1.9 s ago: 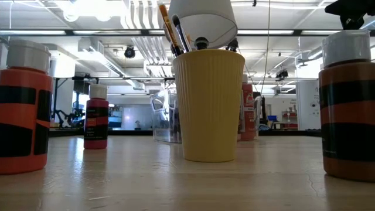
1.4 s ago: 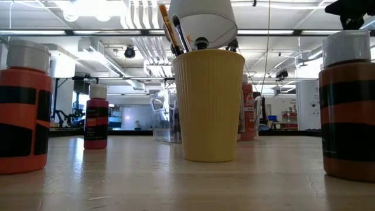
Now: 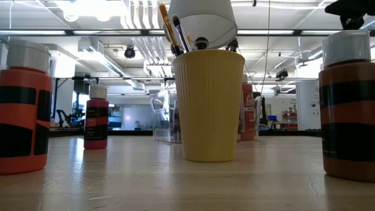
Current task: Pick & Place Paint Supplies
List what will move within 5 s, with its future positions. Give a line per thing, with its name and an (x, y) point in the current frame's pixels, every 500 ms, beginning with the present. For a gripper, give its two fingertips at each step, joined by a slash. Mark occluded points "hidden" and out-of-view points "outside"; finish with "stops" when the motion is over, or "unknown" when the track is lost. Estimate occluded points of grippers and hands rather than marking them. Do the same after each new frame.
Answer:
dark green paint bottle: hidden hidden hidden hidden hidden hidden hidden (109, 26) (162, 37) (178, 68) (183, 87)
robot's left gripper: outside outside outside outside outside outside outside outside (157, 3)/outside (175, 34)/(177, 32) (183, 57)/(186, 56)

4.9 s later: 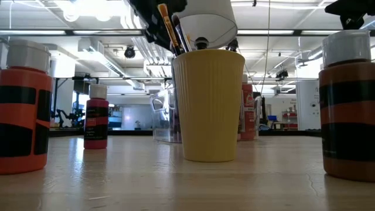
robot's left gripper: (182, 52)/(184, 51) (188, 73)/(191, 73) (191, 78)/(194, 77) (192, 78)/(196, 77) (186, 68)/(190, 66) (162, 47)/(165, 42) (139, 11)/outside outside outside (108, 53)/(103, 52) (117, 42)/(114, 38)

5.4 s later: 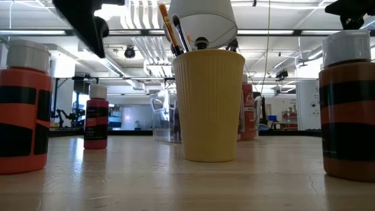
robot's left gripper: (105, 57)/(100, 48) (102, 74)/(97, 67) (103, 82)/(97, 76) (103, 91)/(96, 85) (105, 96)/(98, 91) (110, 95)/(103, 90) (111, 102)/(103, 97) (115, 99)/(107, 95) stops

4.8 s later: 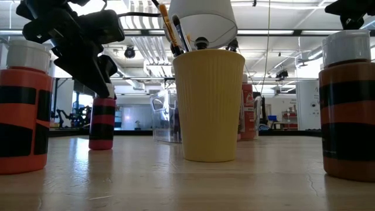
magenta paint bottle with white cap: (103, 117) (102, 117) (130, 70) (159, 33) (177, 28) hidden hidden hidden hidden hidden hidden
robot's left gripper: (115, 97)/(110, 93) (116, 95)/(111, 92) (136, 55)/(131, 49) (159, 7)/(157, 2) (175, 17)/(176, 12) (187, 47)/(189, 45) (194, 70)/(196, 68) (199, 86)/(202, 85) (201, 98)/(204, 97) (203, 100)/(206, 100) (204, 104)/(207, 104)

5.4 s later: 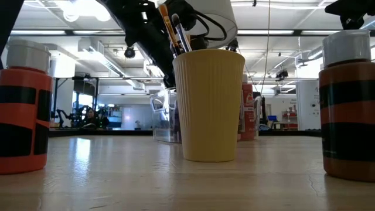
robot's left gripper: (204, 102)/(208, 101) (205, 96)/(210, 95) (203, 84)/(207, 82) (199, 43)/(202, 36) outside outside (28, 12)/outside outside outside outside outside

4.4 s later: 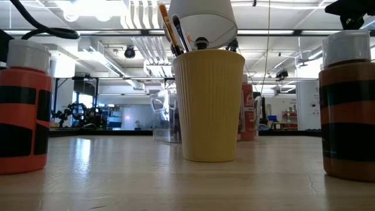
black-handled paintbrush: hidden hidden hidden hidden hidden hidden hidden hidden (18, 6) hidden (202, 6)

